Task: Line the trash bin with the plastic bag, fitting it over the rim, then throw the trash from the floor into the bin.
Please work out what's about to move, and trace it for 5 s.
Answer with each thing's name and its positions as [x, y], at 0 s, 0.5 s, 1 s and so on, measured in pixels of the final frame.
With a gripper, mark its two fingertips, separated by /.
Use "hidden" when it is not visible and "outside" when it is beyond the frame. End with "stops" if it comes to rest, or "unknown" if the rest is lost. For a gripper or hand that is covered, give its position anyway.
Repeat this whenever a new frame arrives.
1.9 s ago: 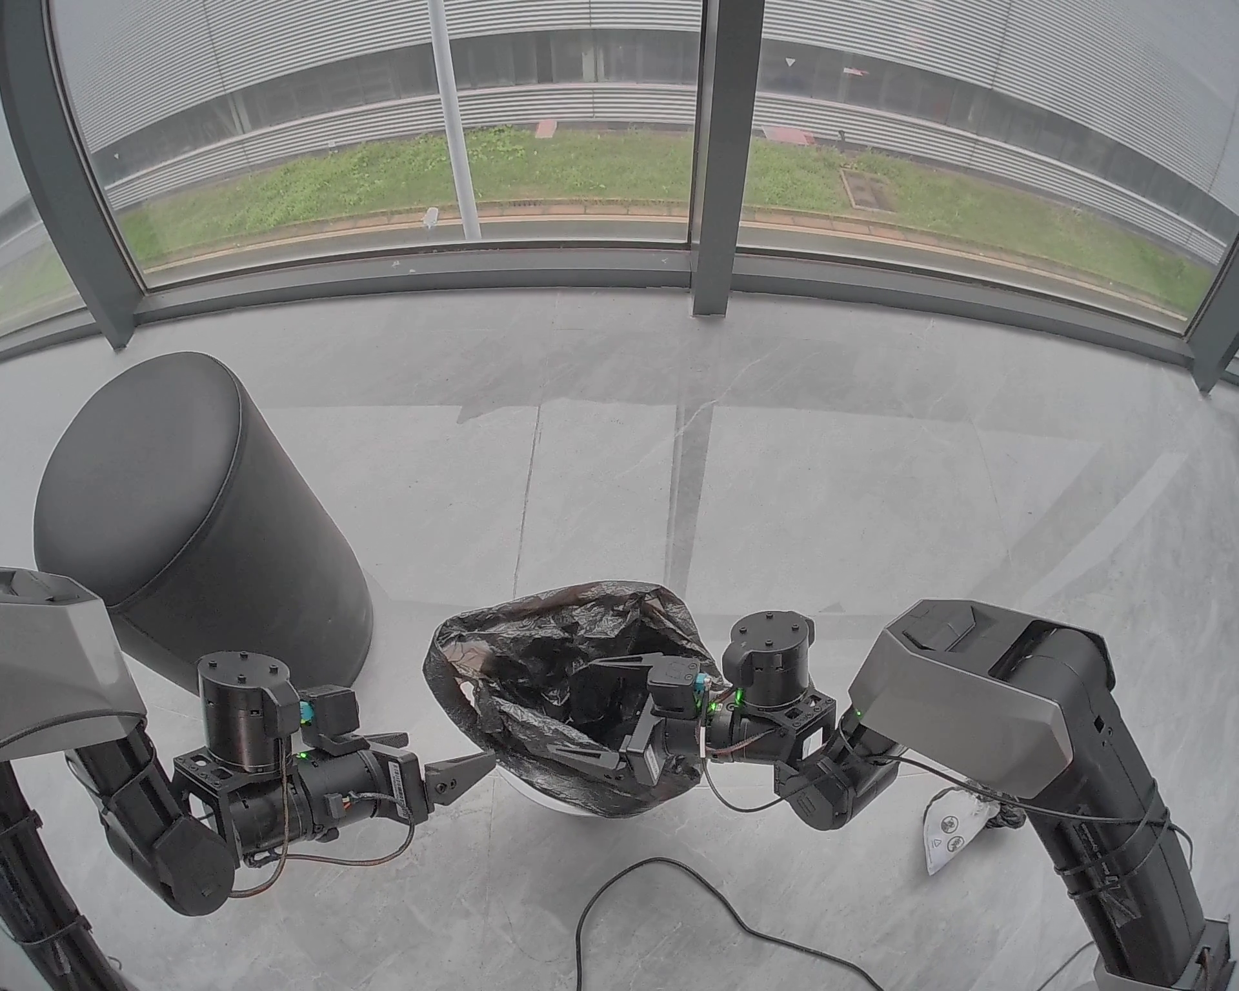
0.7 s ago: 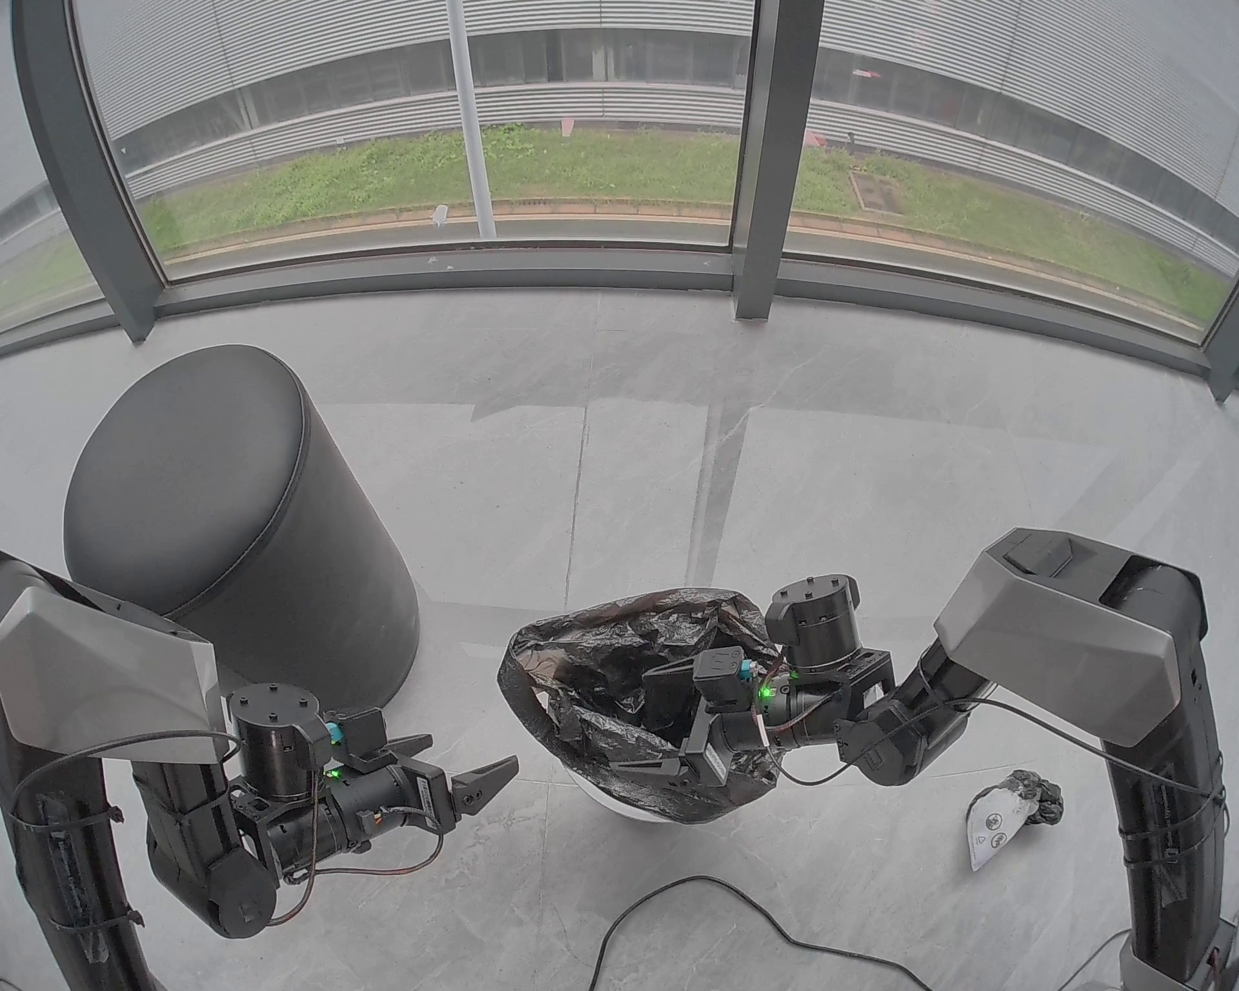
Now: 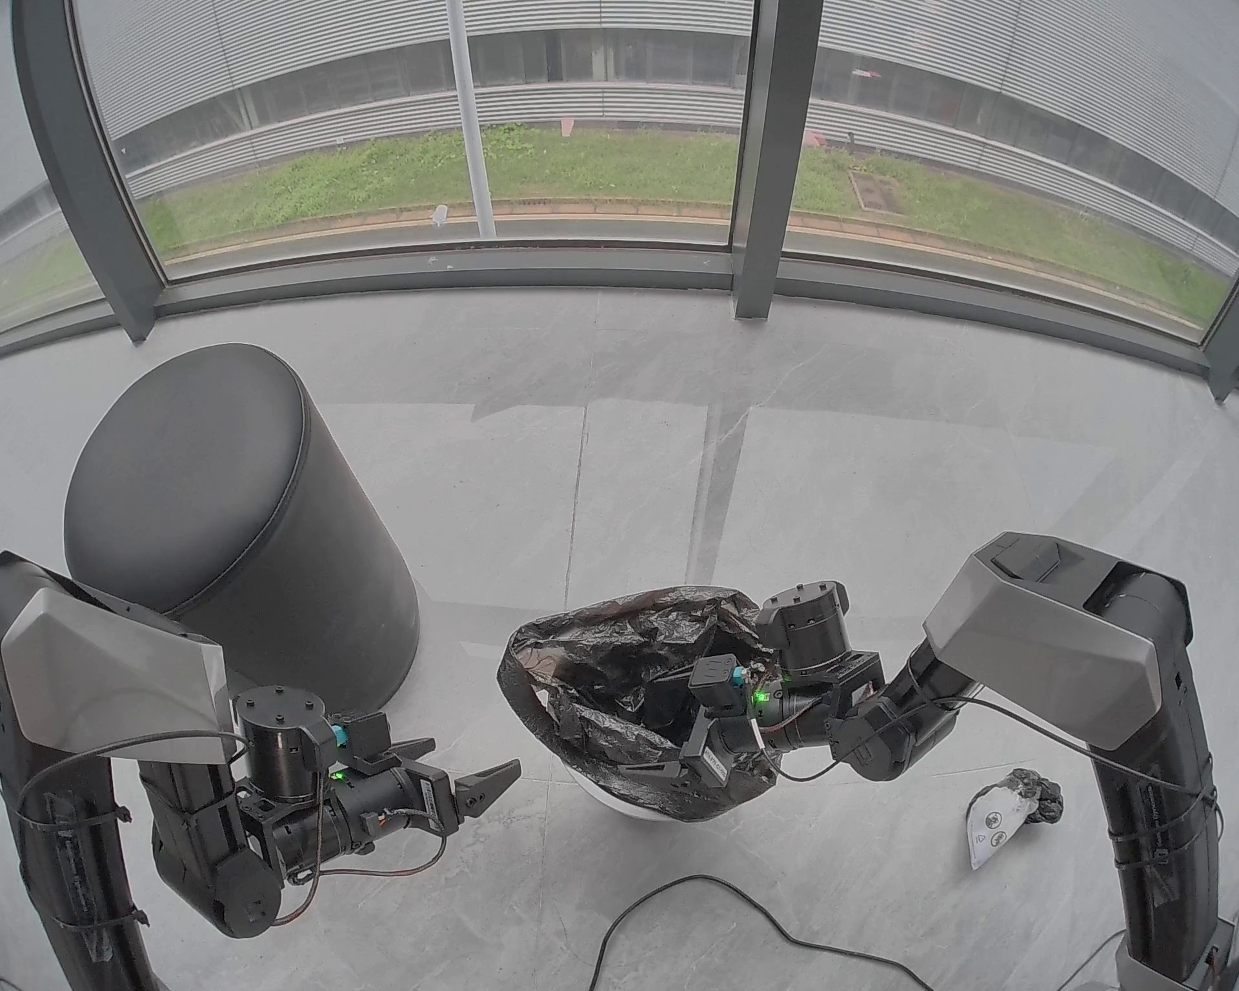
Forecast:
robot's left gripper: [437, 750]/[517, 771] [436, 750]/[516, 772] [435, 755]/[515, 776] [436, 759]/[515, 780] [435, 761]/[514, 783] [434, 759]/[514, 781] [429, 756]/[510, 776] [420, 756]/[502, 777] [415, 755]/[498, 774] [444, 696]/[522, 699] [500, 705]/[565, 702]
robot's right gripper: [625, 760]/[657, 679] [639, 724]/[640, 720] [625, 748]/[625, 744] [635, 746]/[648, 694] [628, 774]/[650, 691] [627, 767]/[651, 686] [629, 737]/[639, 704] [619, 742]/[619, 738] [619, 734]/[619, 730] [667, 709]/[679, 627] [779, 698]/[796, 609]

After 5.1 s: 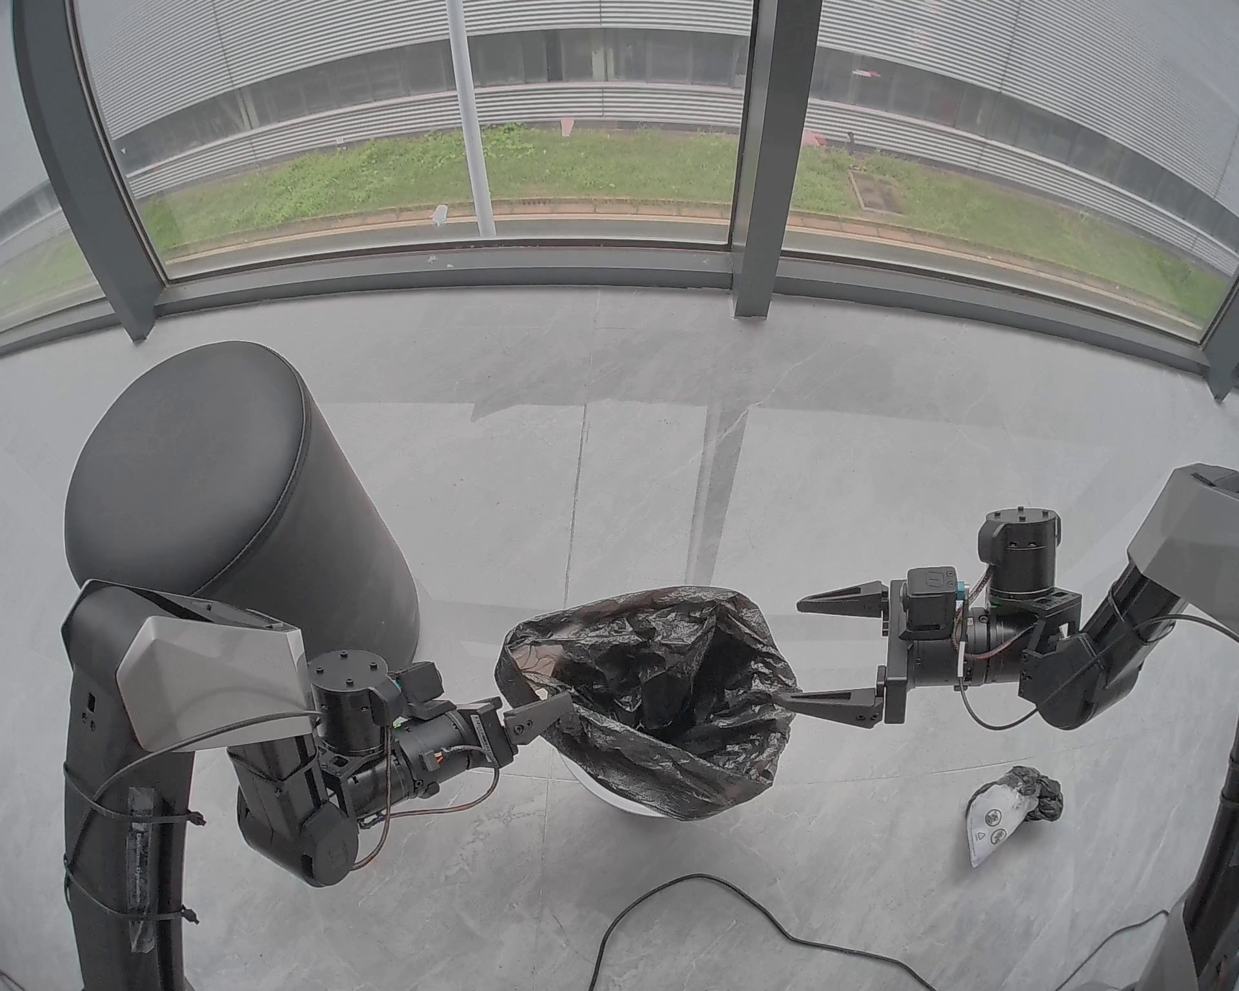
robot's left gripper: [503, 706]/[567, 703] [523, 689]/[584, 688] [537, 679]/[597, 682] [545, 692]/[606, 696] [545, 699]/[606, 702] [556, 694]/[597, 702] [576, 694]/[578, 694] [582, 713]/[584, 712] [545, 732]/[547, 731] [528, 759]/[531, 759] [485, 748]/[551, 742]
robot's right gripper: [786, 693]/[803, 604] [790, 690]/[809, 600] [790, 691]/[810, 601] [789, 690]/[810, 599] [793, 702]/[814, 610] [793, 704]/[814, 613] [795, 712]/[816, 621] [792, 714]/[814, 623] [807, 731]/[830, 639] [813, 733]/[836, 643] [819, 732]/[842, 643]

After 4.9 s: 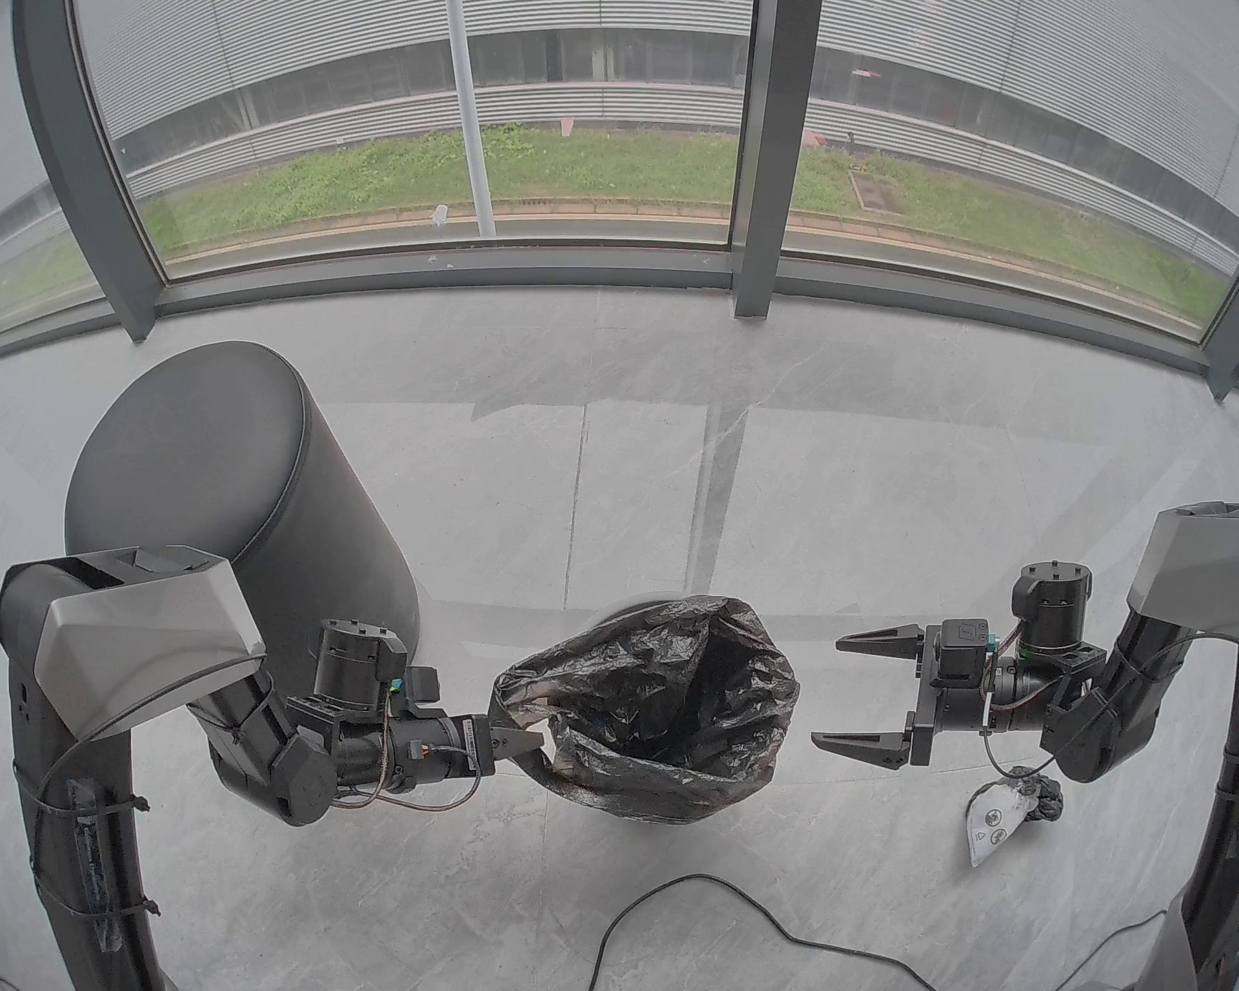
robot's left gripper: [493, 748]/[542, 743] [474, 744]/[546, 737] [452, 746]/[528, 738] [448, 751]/[525, 740] [455, 744]/[530, 735] [446, 748]/[524, 741] [449, 717]/[528, 712] [449, 708]/[530, 707] [446, 704]/[527, 703] [438, 715]/[519, 715] [433, 715]/[515, 716]
robot's right gripper: [818, 731]/[842, 643] [818, 734]/[841, 645] [826, 741]/[849, 652] [835, 744]/[860, 657] [833, 744]/[857, 657] [800, 667]/[831, 589] [710, 583]/[753, 526] [651, 617]/[695, 546] [659, 594]/[707, 523] [665, 599]/[712, 527] [653, 620]/[700, 545]

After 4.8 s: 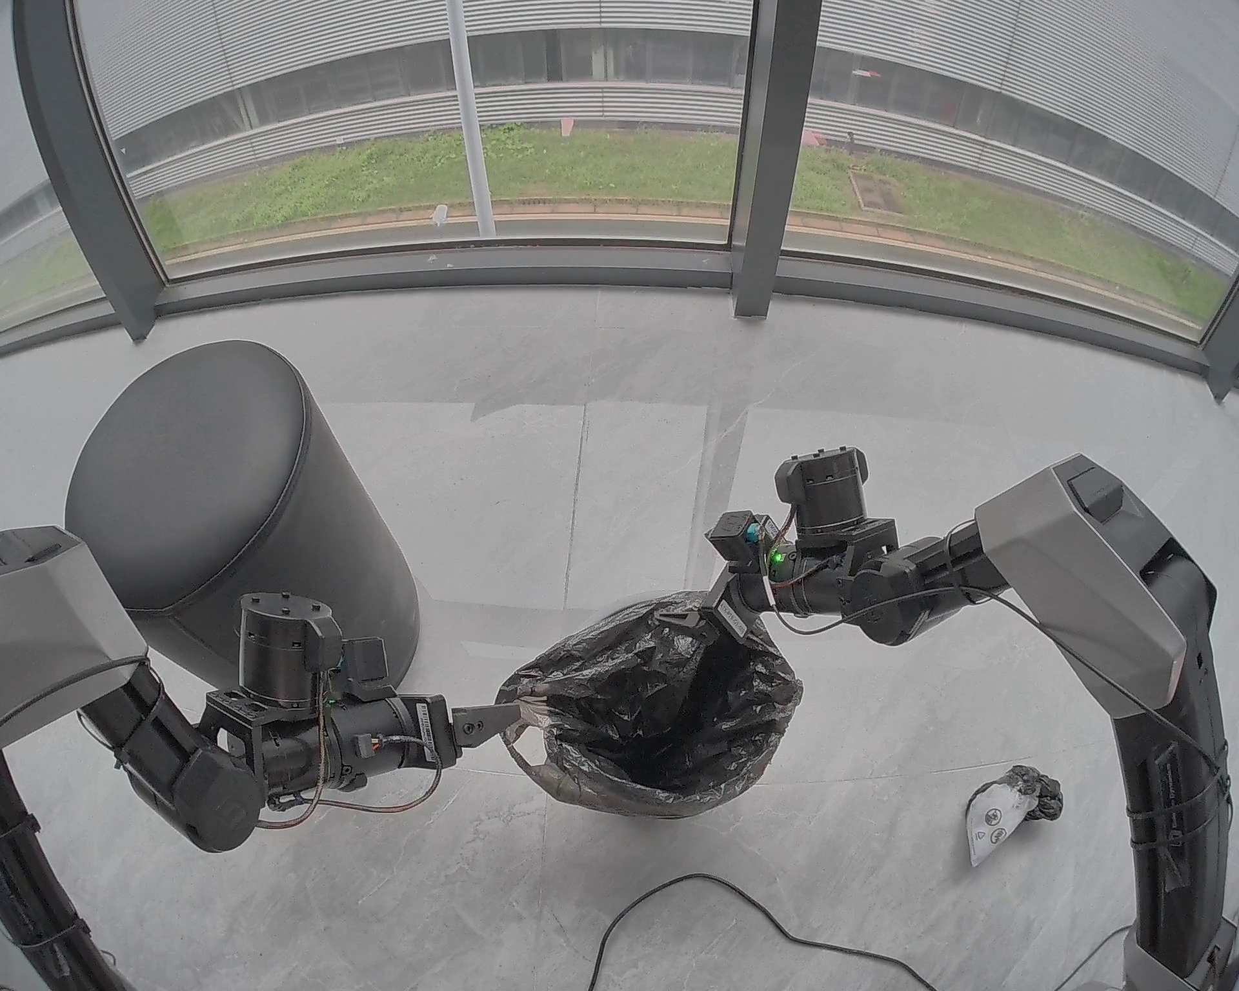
black plastic bag: [652, 706] [652, 706] [652, 706] [652, 706] [652, 706] [653, 705] [654, 697] [659, 690] [675, 727] [692, 785] [701, 820]
white round trash bin: [662, 710] [662, 710] [662, 710] [662, 710] [662, 710] [662, 710] [662, 707] [662, 705] [675, 736] [692, 790] [701, 823]
robot's left gripper: [436, 714]/[517, 715] [432, 715]/[514, 715] [431, 721]/[512, 722] [429, 729]/[511, 730] [428, 729]/[510, 731] [418, 733]/[500, 735] [417, 733]/[498, 734] [414, 735]/[496, 737] stops
robot's right gripper: [660, 608]/[708, 533] [651, 624]/[697, 550] [666, 570]/[668, 567] [659, 608]/[692, 555] [643, 604]/[691, 530] [638, 615]/[683, 545] [654, 582]/[656, 579] [639, 551]/[641, 548] [621, 596]/[667, 527] [643, 611]/[690, 546] [689, 729]/[727, 671]

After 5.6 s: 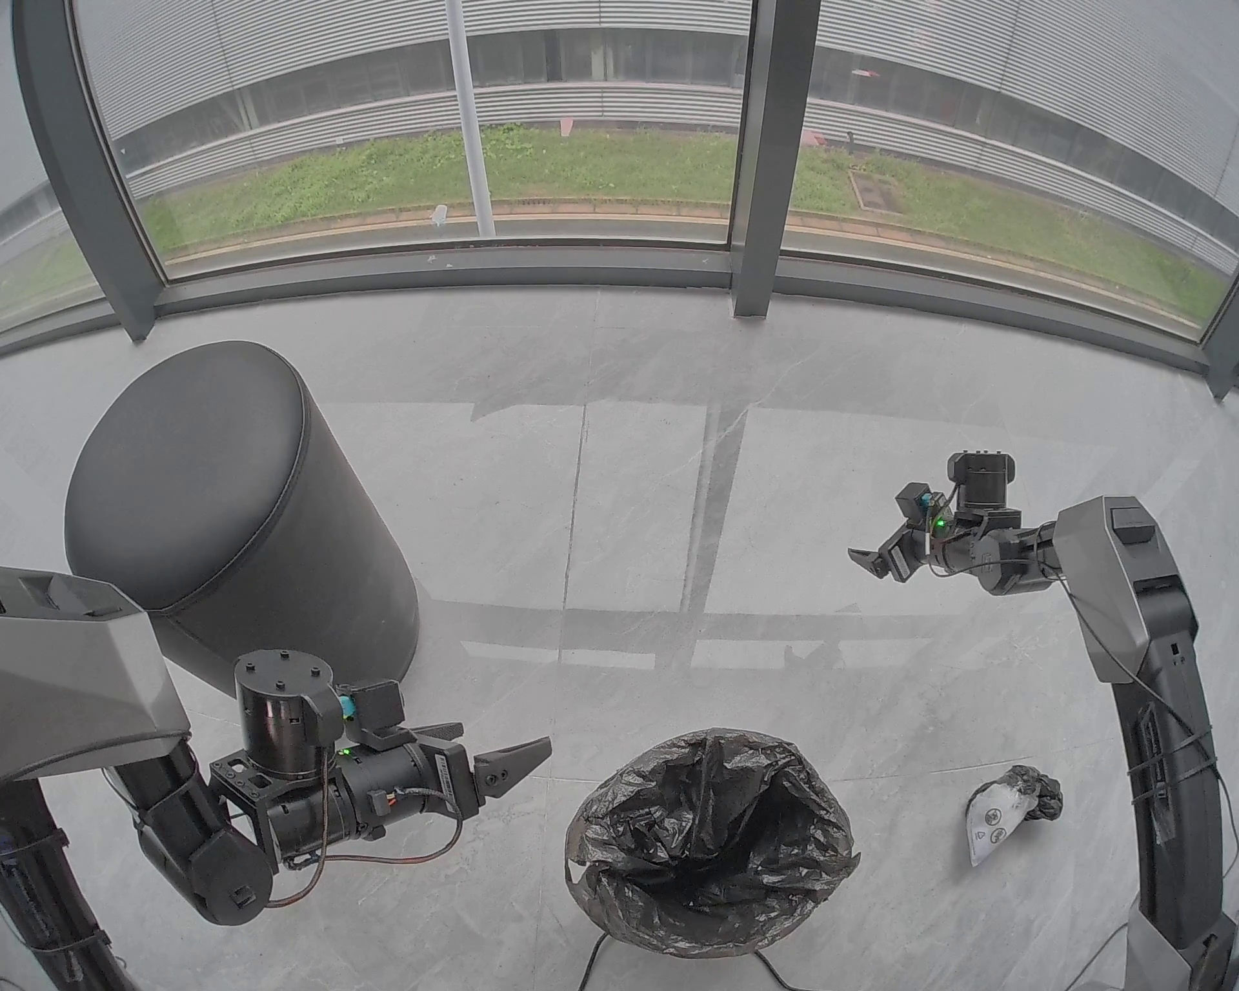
black plastic bag: [710, 842] [710, 842] [742, 844] [773, 846] [783, 850] [722, 854] [720, 826] [718, 765] stops
white round trash bin: [709, 844] [709, 844] [740, 846] [771, 848] [781, 852] [720, 856] [718, 828] [716, 768] stops
crumpled black and white wrapper: [1011, 813] [1011, 813] [1026, 811] [1042, 809] [1047, 810] [1014, 821] [1012, 804] [1007, 761] stops
robot's left gripper: [465, 734]/[548, 749] [470, 732]/[553, 753] [465, 763]/[549, 795] [466, 756]/[551, 789] [469, 752]/[554, 780] [462, 739]/[548, 750] [464, 739]/[549, 744] [476, 733]/[562, 738] [481, 739]/[567, 746] [483, 750]/[569, 757] [487, 762]/[574, 771]
robot's right gripper: [853, 548]/[900, 502] [944, 641]/[981, 606] [1076, 641]/[1108, 643] [1092, 564]/[1134, 546] [1056, 553]/[1110, 522] [1014, 614]/[1077, 576] [1008, 693]/[1068, 662] [1011, 694]/[1069, 668] [1015, 670]/[1069, 651] [1032, 645]/[1079, 614] [1048, 663]/[1077, 615]

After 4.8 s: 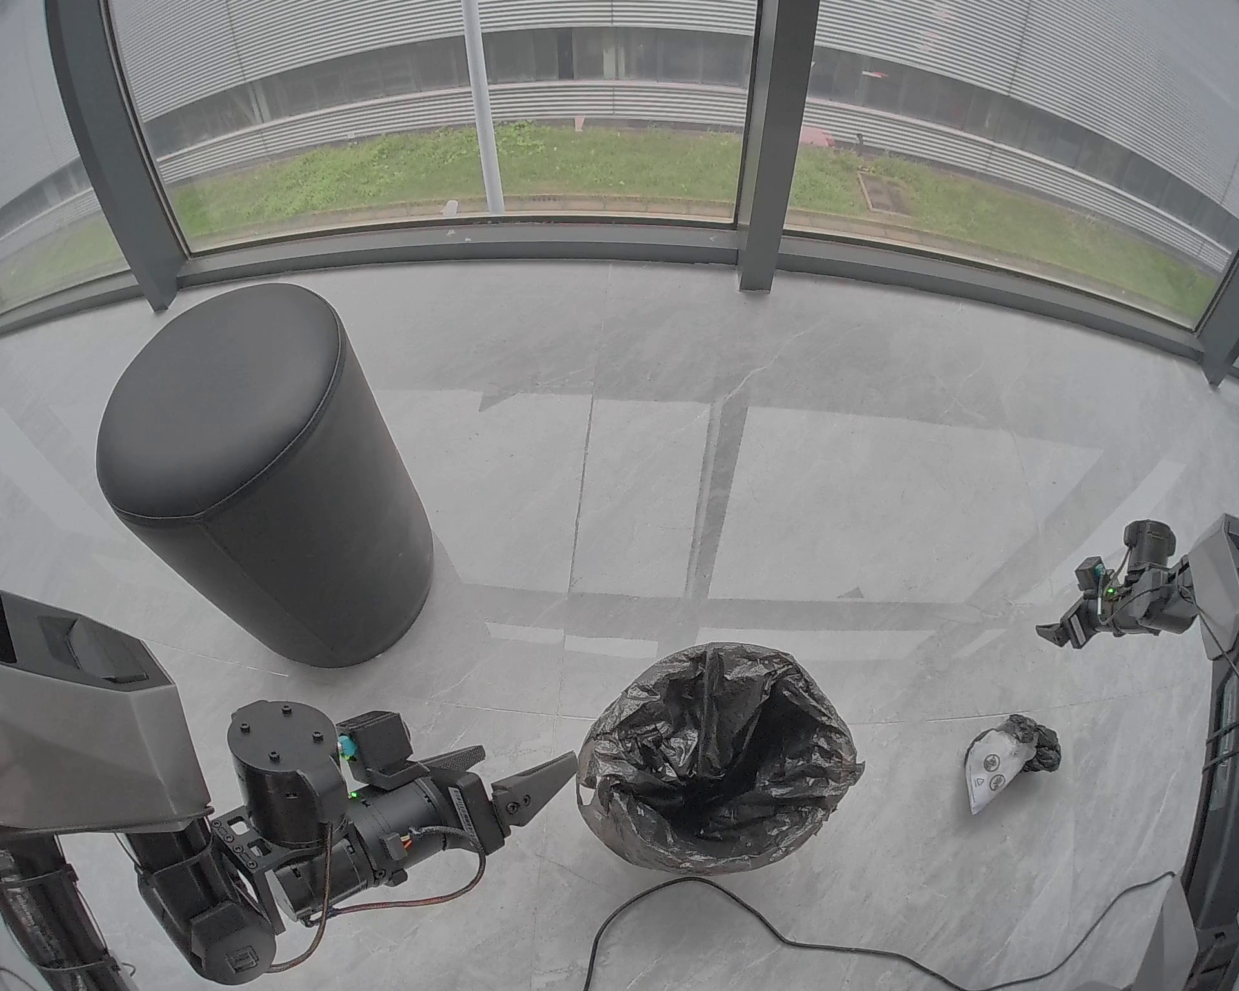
crumpled black and white wrapper: [1007, 757] [1007, 757] [1007, 757] [1007, 757] [1008, 751] [1009, 744] [1006, 749] [1005, 753] [1005, 753] [1003, 753] [1032, 745]
robot's left gripper: [486, 758]/[573, 765] [494, 771]/[581, 780] [508, 780]/[598, 794] [524, 764]/[616, 773] [518, 756]/[609, 762] [513, 752]/[605, 758] [511, 751]/[603, 756] [512, 754]/[604, 760] [513, 758]/[605, 763] [512, 754]/[603, 758] [507, 746]/[599, 749]
robot's right gripper: [1044, 630]/[1083, 589] [1051, 683]/[1072, 630] [1037, 714]/[1057, 665] [1040, 750]/[1061, 703] [1031, 757]/[1055, 713] [1035, 713]/[1066, 671] [1032, 730]/[1061, 691] [1036, 734]/[1064, 692] [1035, 743]/[1061, 705] [1050, 723]/[1052, 721] [1083, 718]/[1084, 716]

